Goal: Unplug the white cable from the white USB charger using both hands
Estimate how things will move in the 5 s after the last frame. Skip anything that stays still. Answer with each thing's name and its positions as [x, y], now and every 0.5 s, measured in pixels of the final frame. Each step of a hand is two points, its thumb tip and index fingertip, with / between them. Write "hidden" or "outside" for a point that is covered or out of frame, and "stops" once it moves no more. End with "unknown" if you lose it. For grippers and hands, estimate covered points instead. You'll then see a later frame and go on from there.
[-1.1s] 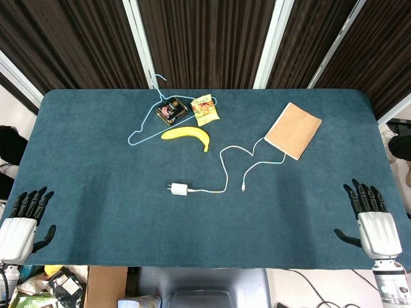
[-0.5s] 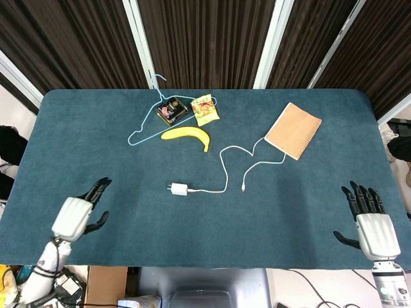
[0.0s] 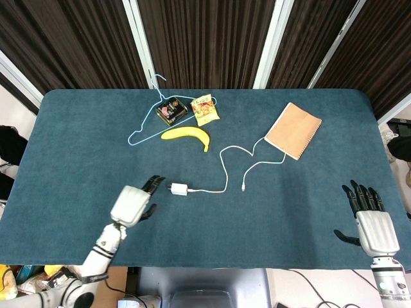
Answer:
white USB charger: [179, 189] [179, 189] [179, 189] [180, 190] [184, 193] [182, 200] [174, 196] stops
left robot hand: [155, 205]/[164, 178] [172, 200]/[181, 176] [178, 198]/[186, 178] [180, 197]/[186, 180] [183, 199]/[187, 184] [181, 206]/[185, 190] [174, 202]/[177, 186] [172, 198]/[174, 182] stops
right robot hand: [335, 231]/[342, 185] [338, 232]/[347, 186] [342, 231]/[354, 185] [341, 231]/[352, 185] [332, 229]/[341, 184] [277, 210]/[277, 181] [223, 199]/[222, 183] [201, 197]/[200, 182] [193, 197]/[193, 183] [186, 197]/[186, 186] [187, 194]/[187, 185]

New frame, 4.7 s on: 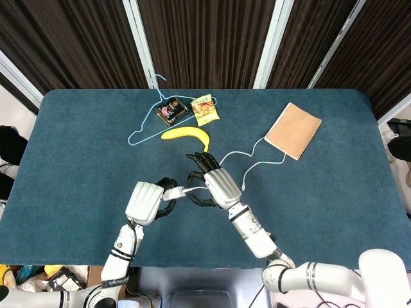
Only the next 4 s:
white USB charger: [173, 193] [173, 193] [172, 192] [172, 192] [164, 189] [148, 187] [149, 184] [150, 181] [150, 180]
white cable: [236, 166] [236, 166] [235, 165] [236, 165] [243, 164] [253, 168] [254, 170] [254, 177] [254, 179]
left robot hand: [175, 200]/[176, 183] [175, 199]/[175, 183] [174, 199]/[175, 183] [173, 198]/[174, 182] [165, 195]/[167, 180] [148, 193]/[151, 178] [147, 194]/[154, 169] [120, 203]/[127, 170] [85, 220]/[87, 186]
right robot hand: [188, 194]/[188, 184] [187, 194]/[187, 185] [186, 193]/[186, 185] [189, 190]/[189, 183] [208, 185]/[208, 179] [240, 184]/[241, 178] [248, 192]/[248, 165] [289, 211]/[287, 167] [334, 228]/[345, 182]

